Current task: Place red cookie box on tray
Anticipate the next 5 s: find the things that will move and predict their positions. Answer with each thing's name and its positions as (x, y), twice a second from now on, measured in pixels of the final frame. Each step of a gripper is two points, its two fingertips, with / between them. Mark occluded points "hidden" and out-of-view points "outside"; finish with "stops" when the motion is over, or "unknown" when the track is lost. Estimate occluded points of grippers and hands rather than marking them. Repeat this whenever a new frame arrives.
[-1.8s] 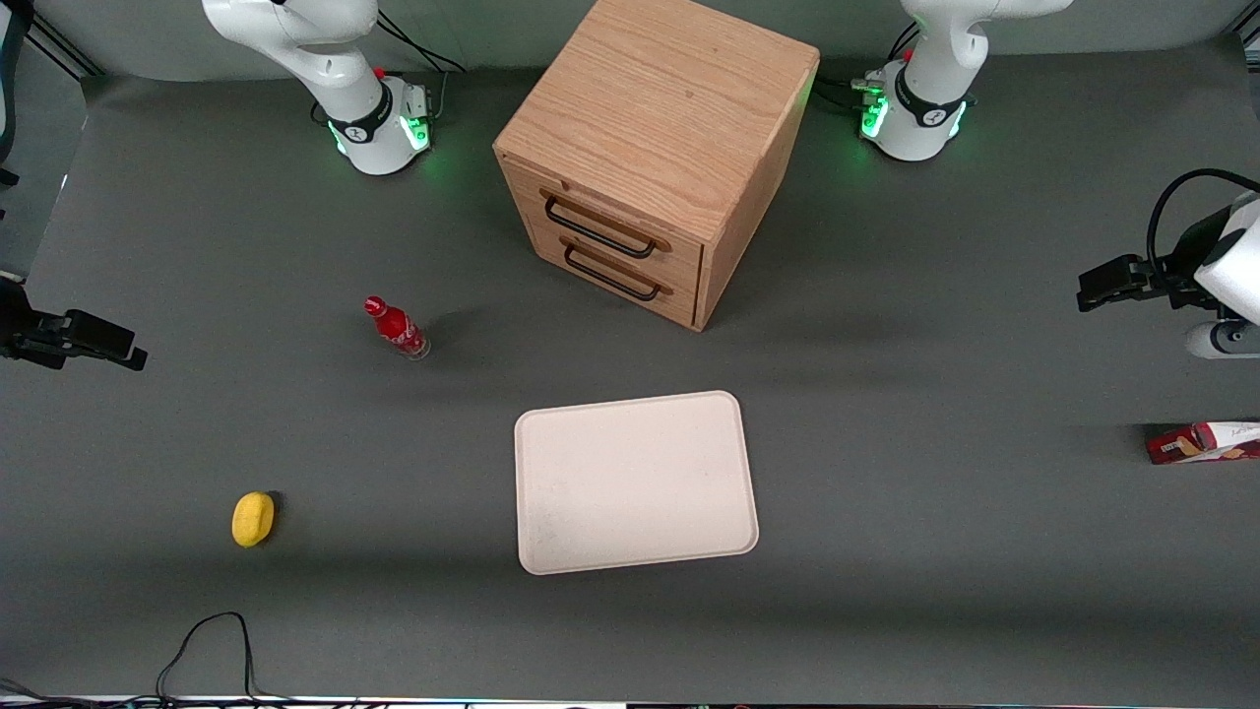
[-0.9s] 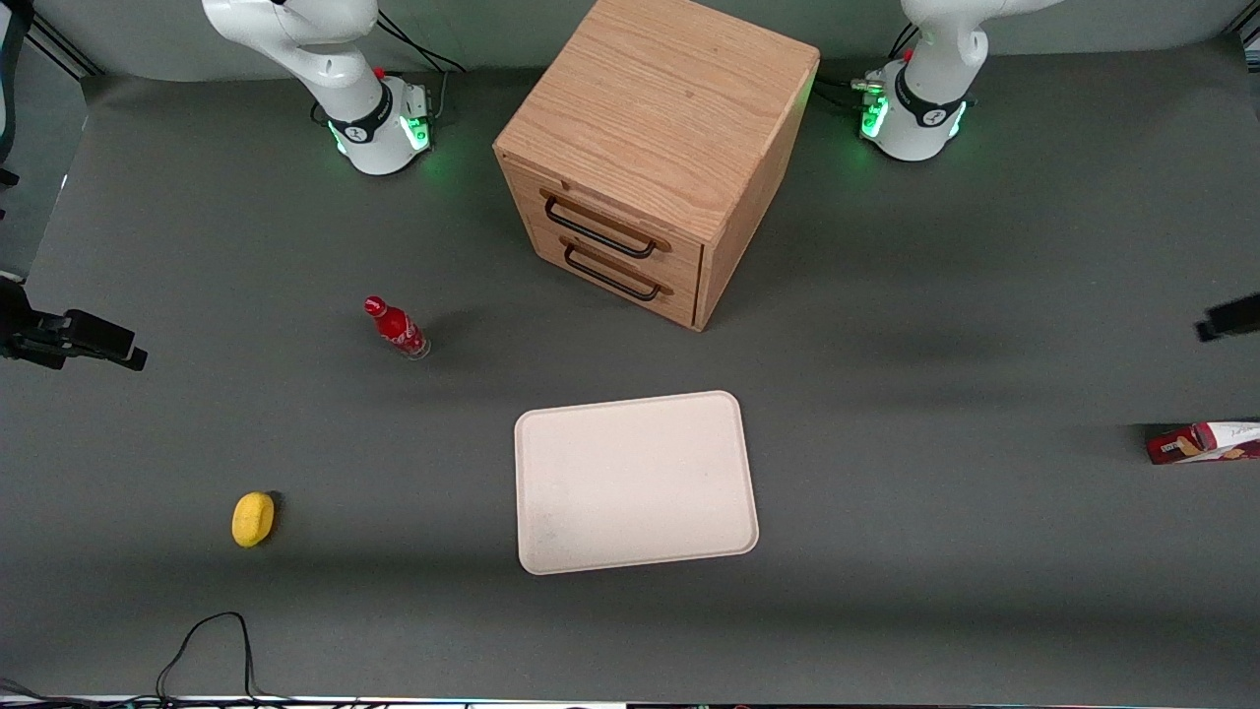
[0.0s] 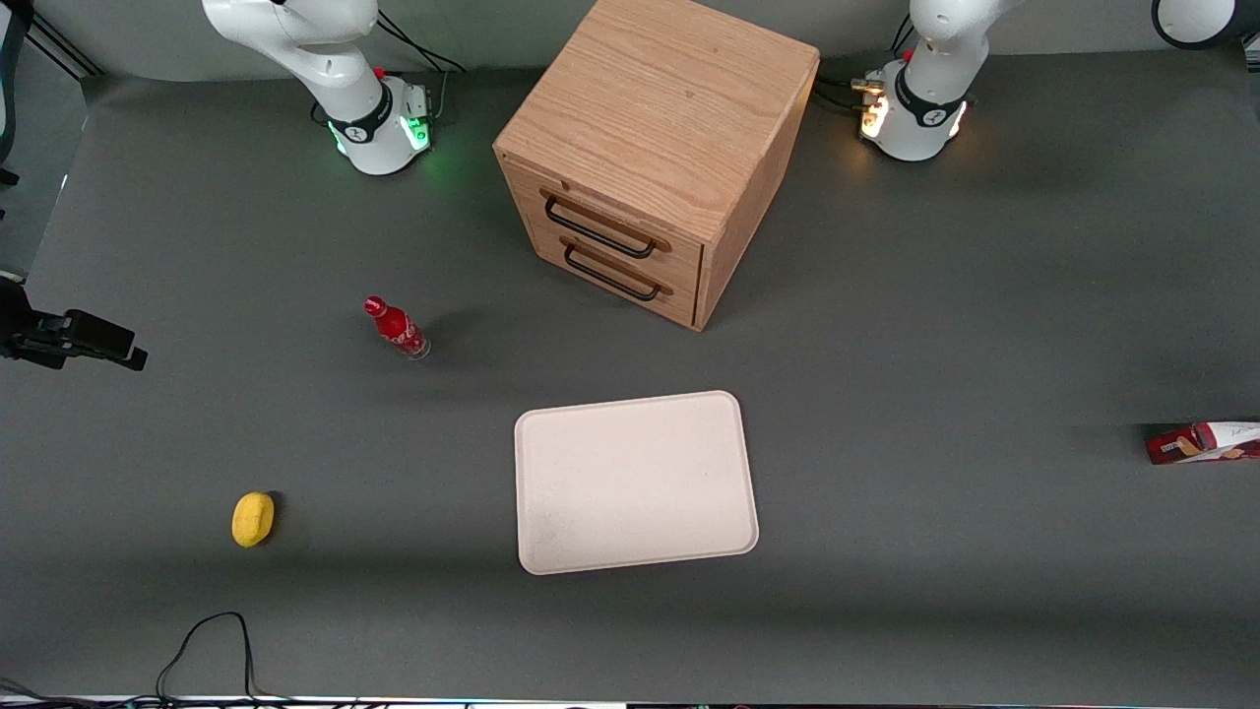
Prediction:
red cookie box: (1219, 441) (1219, 441) (1219, 441) (1219, 441) (1219, 441) (1219, 441) (1219, 440) (1238, 432) hidden hidden (1241, 394)

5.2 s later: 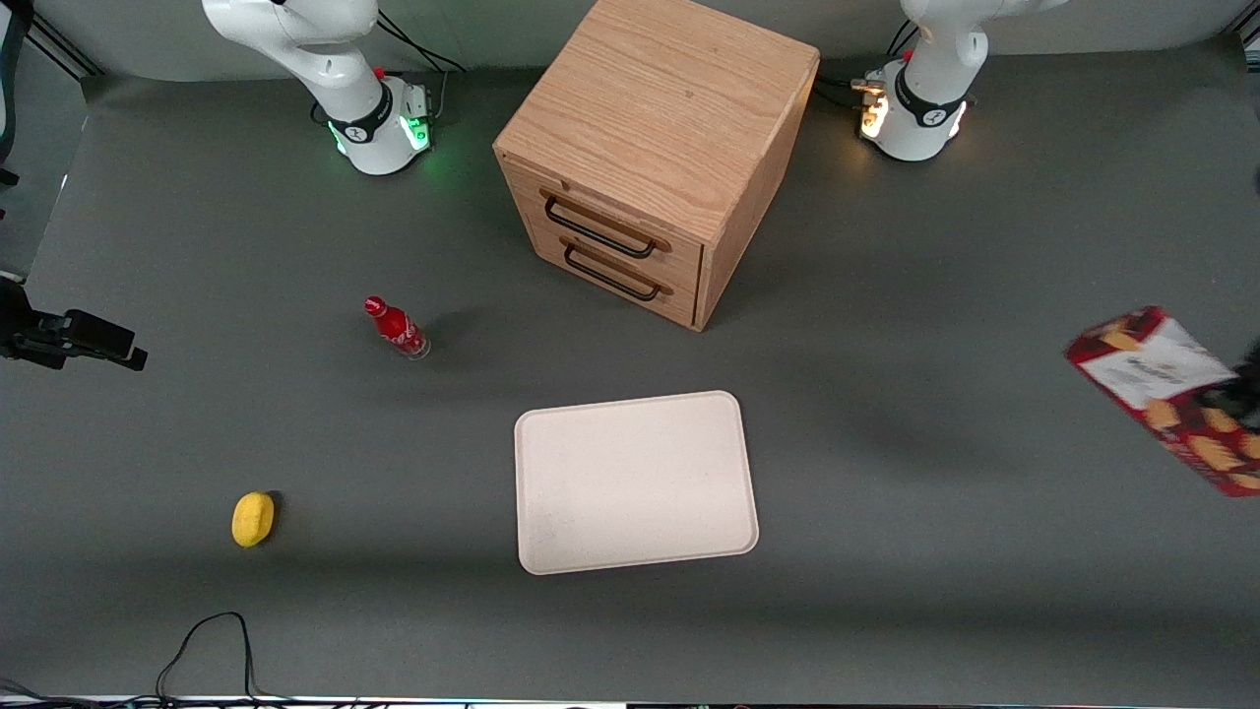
red cookie box: (1185, 402) (908, 363) (771, 369) (735, 416) (726, 445) (724, 455) stops
right gripper: (1219, 386)/(1201, 402) (929, 358)/(906, 366) (787, 366)/(763, 372) (751, 413)/(727, 418) (741, 443)/(717, 447) (738, 451)/(714, 455) (744, 449)/(711, 455) (777, 397)/(738, 406) (985, 336)/(952, 358) (1124, 340)/(1102, 366) (1163, 340)/(1148, 367)

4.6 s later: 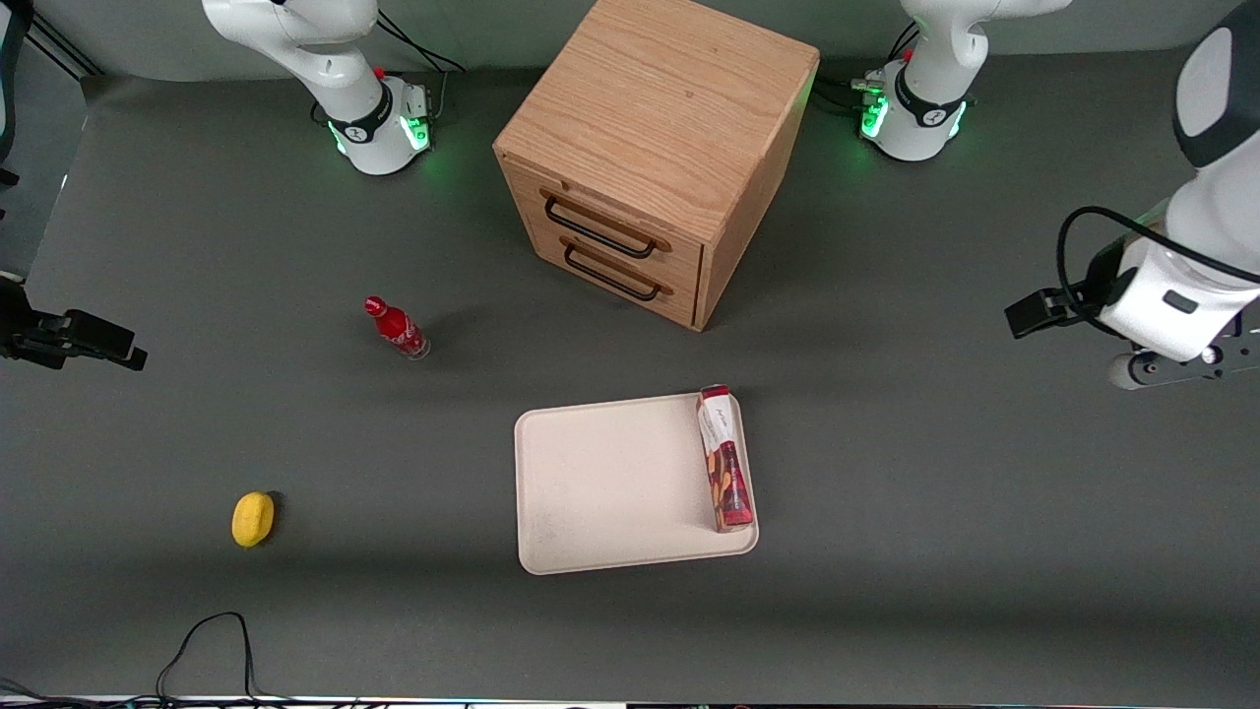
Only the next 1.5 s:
right gripper: (1146, 343)/(1126, 370) (1167, 339)/(1153, 367) (1188, 336)/(1179, 363) (1205, 333)/(1201, 360)

